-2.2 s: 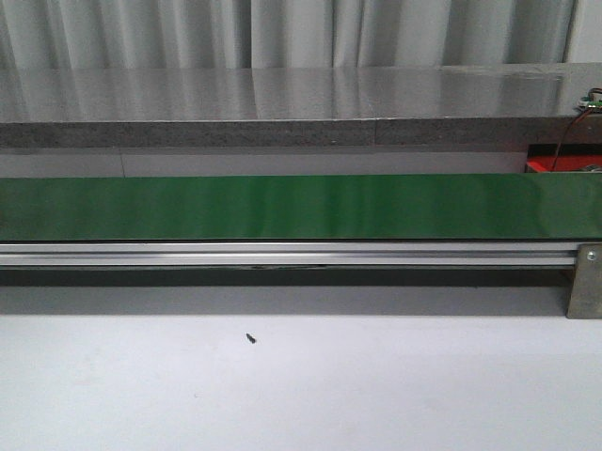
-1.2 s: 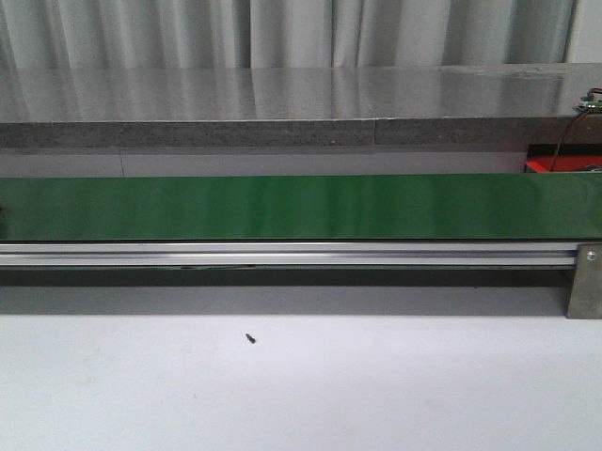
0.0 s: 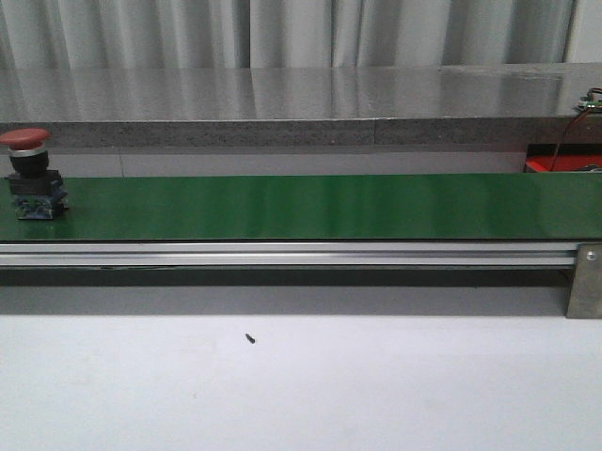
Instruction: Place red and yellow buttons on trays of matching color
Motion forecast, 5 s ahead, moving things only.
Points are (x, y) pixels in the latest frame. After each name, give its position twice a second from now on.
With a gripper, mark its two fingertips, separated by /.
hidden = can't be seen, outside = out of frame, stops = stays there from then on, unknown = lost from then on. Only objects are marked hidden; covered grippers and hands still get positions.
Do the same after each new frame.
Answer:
red mushroom push button: (34, 175) (64, 174) (93, 174) (123, 174) (153, 174) (185, 174) (214, 173) (247, 173) (279, 173) (310, 173) (340, 172)

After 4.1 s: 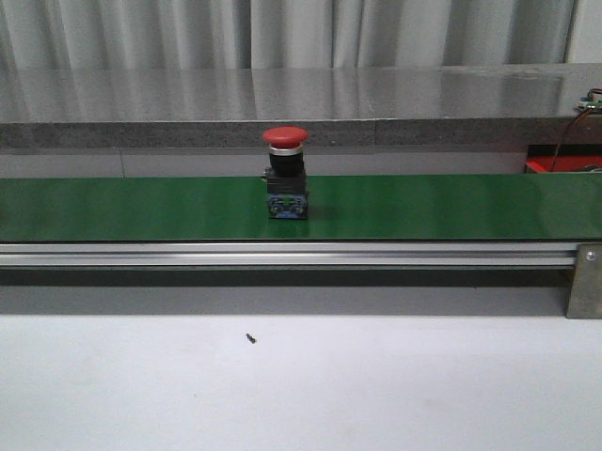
red mushroom push button: (286, 173) (316, 173) (346, 172) (376, 172) (407, 171) (440, 171) hidden hidden hidden hidden hidden
red mushroom push button: hidden hidden hidden (36, 180) (66, 180) (99, 179) (133, 179) (168, 179) (202, 178) (233, 178) (264, 178)
robot's right gripper: outside outside outside outside (491, 70)/(545, 75) (419, 111)/(467, 113) (442, 164)/(473, 163) (531, 78)/(563, 81) outside outside outside

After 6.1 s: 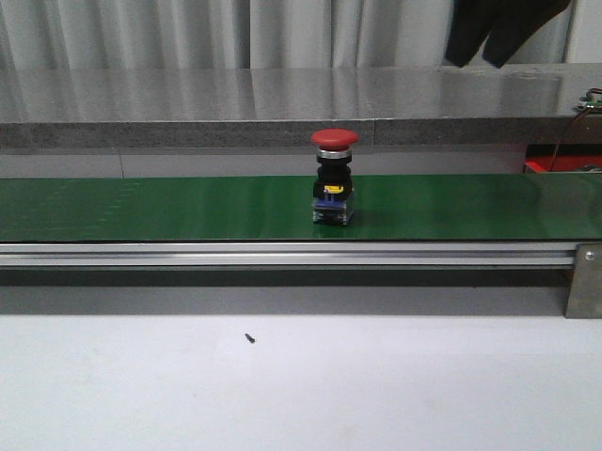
red mushroom push button: (334, 177) (365, 176) (396, 176) (427, 176) (459, 174) (480, 168) (575, 100) hidden hidden hidden hidden
robot's right gripper: (460, 63)/(494, 65) (374, 93)/(413, 92) (374, 95)/(418, 92) (400, 147)/(443, 137) (439, 169)/(481, 159) (459, 170)/(485, 164) (570, 85)/(599, 82) outside outside outside outside

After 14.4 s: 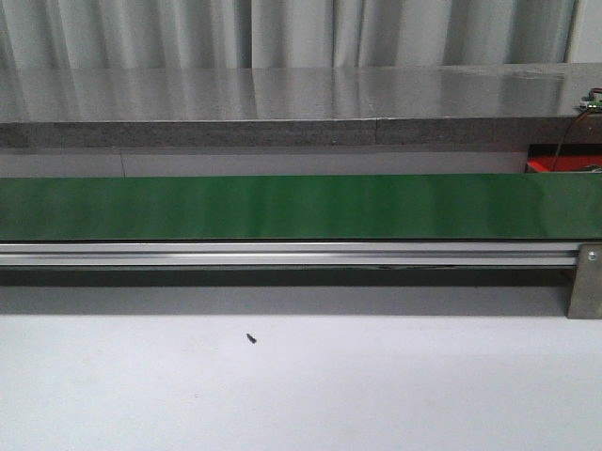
yellow mushroom push button: hidden hidden hidden (2, 184) (28, 182) (54, 180) (82, 179) (118, 179) (149, 179) (180, 179) (213, 179)

